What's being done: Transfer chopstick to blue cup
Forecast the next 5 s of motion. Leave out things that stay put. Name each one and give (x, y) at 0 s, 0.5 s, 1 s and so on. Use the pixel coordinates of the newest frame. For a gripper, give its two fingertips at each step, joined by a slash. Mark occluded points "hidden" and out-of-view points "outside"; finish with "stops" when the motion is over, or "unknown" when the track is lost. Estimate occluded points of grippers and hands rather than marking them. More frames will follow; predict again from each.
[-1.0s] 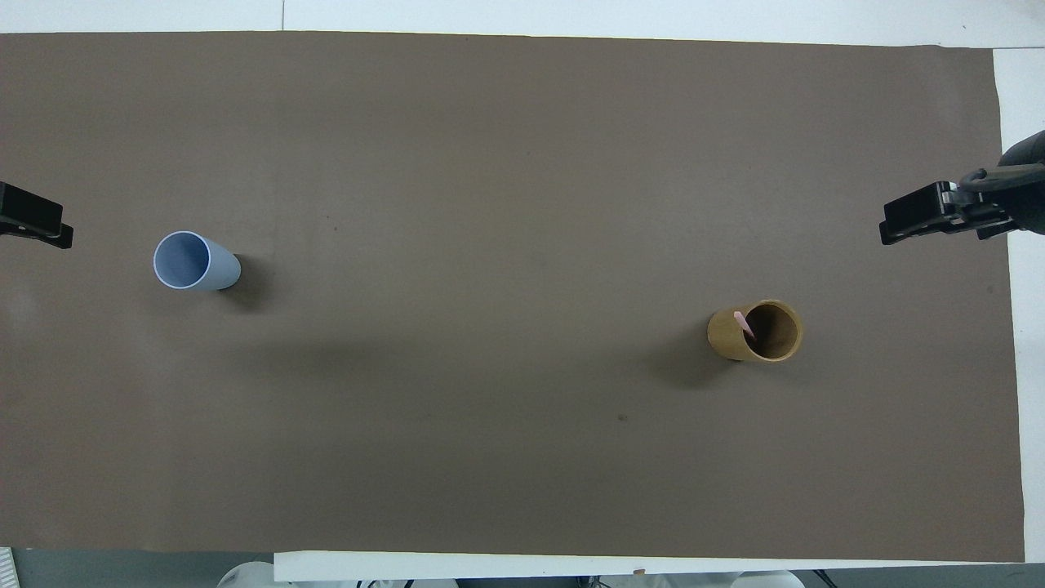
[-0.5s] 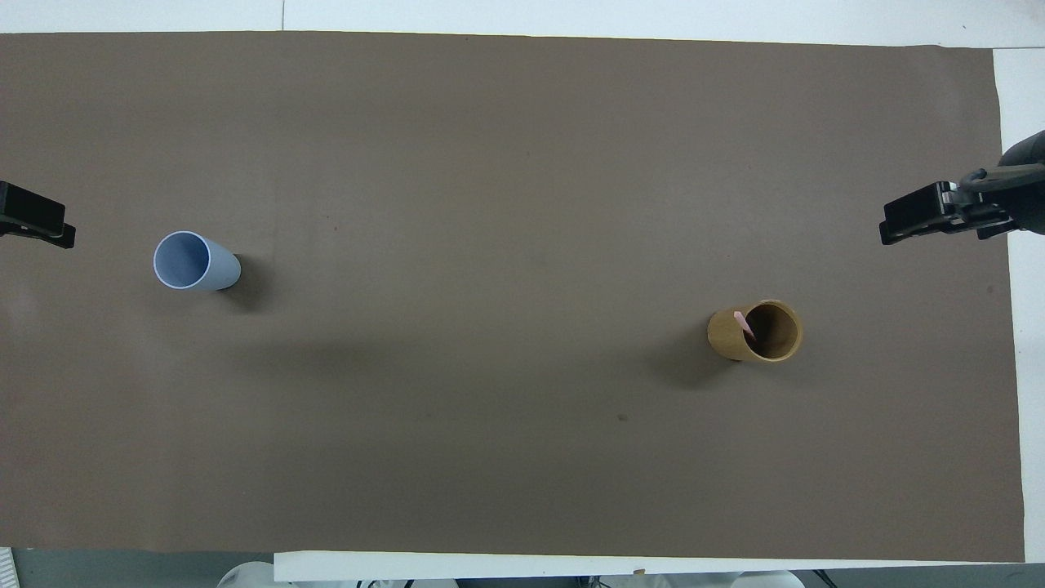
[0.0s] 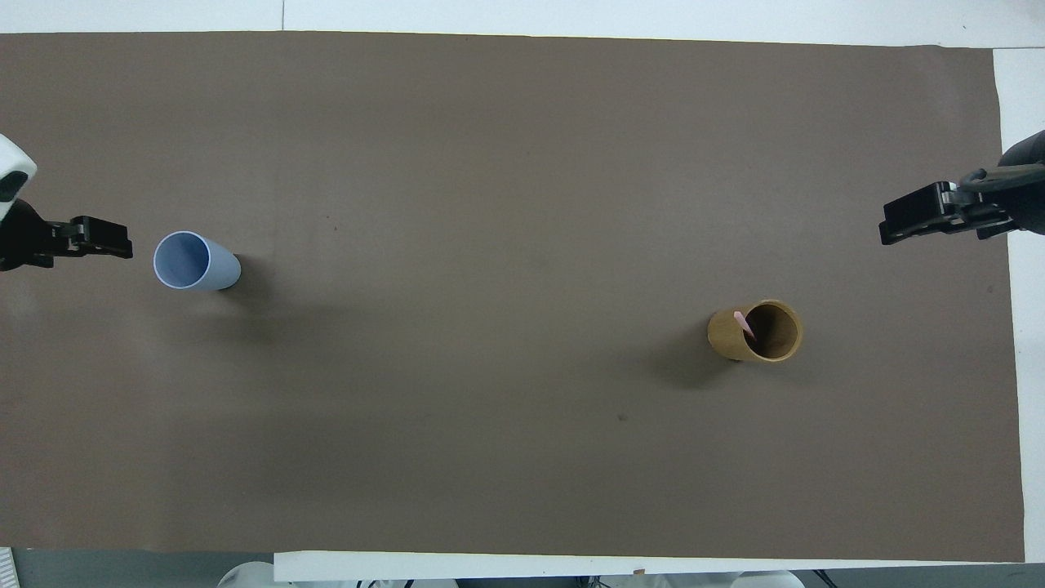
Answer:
blue cup: (196, 261) (196, 261) (196, 261) (273, 255) (401, 268) (430, 289) stops
robot's left gripper: (121, 248)/(46, 258) (161, 257)/(95, 266) (168, 261)/(147, 268) (229, 244)/(226, 245) (408, 291)/(405, 292) (421, 289)/(395, 300) (393, 240)/(335, 273) (162, 194)/(85, 221) (52, 205)/outside stops
robot's right gripper: (976, 229)/(886, 234) (974, 229)/(884, 235) (850, 252)/(771, 244) (790, 296)/(719, 288) (775, 327)/(708, 321) (759, 337)/(711, 335) (765, 326)/(718, 332) (755, 328)/(711, 335) (753, 318)/(711, 326) (752, 318)/(718, 325) (748, 320)/(724, 325)

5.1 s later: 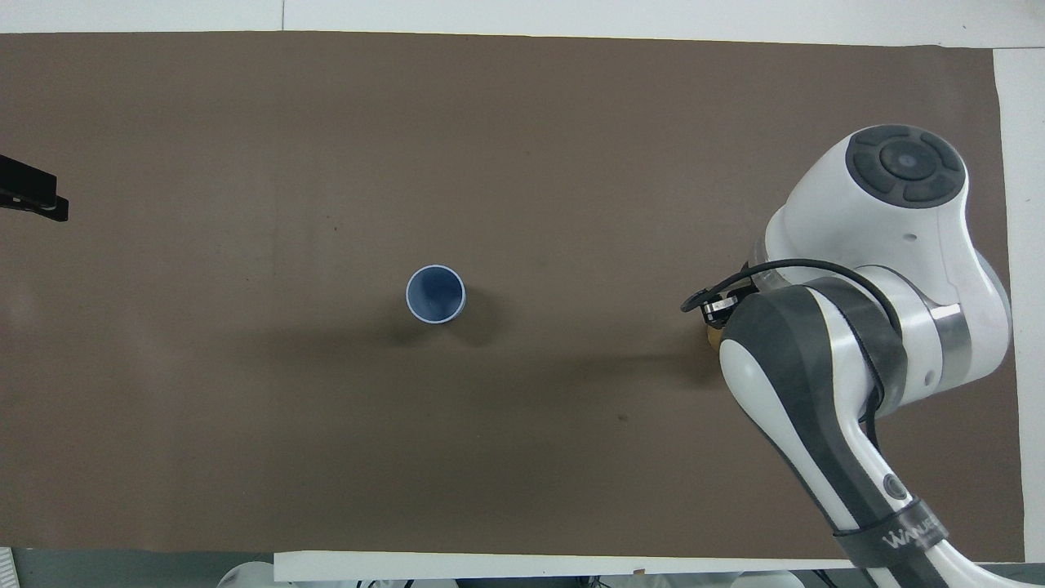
pink chopstick: hidden hidden hidden (780, 345) (761, 317) (625, 245) hidden hidden hidden hidden hidden
tan bamboo cup: (754, 332) (752, 341) (750, 354) stops
robot's right gripper: (747, 320)/(725, 325) (752, 324)/(741, 326) (767, 324)/(757, 327) (819, 327)/(808, 330) (830, 293)/(817, 296) (600, 246)/(586, 245) (427, 295)/(415, 295) (439, 290)/(428, 290) (450, 301)/(439, 301) (469, 299)/(420, 299) (613, 216)/(521, 212)

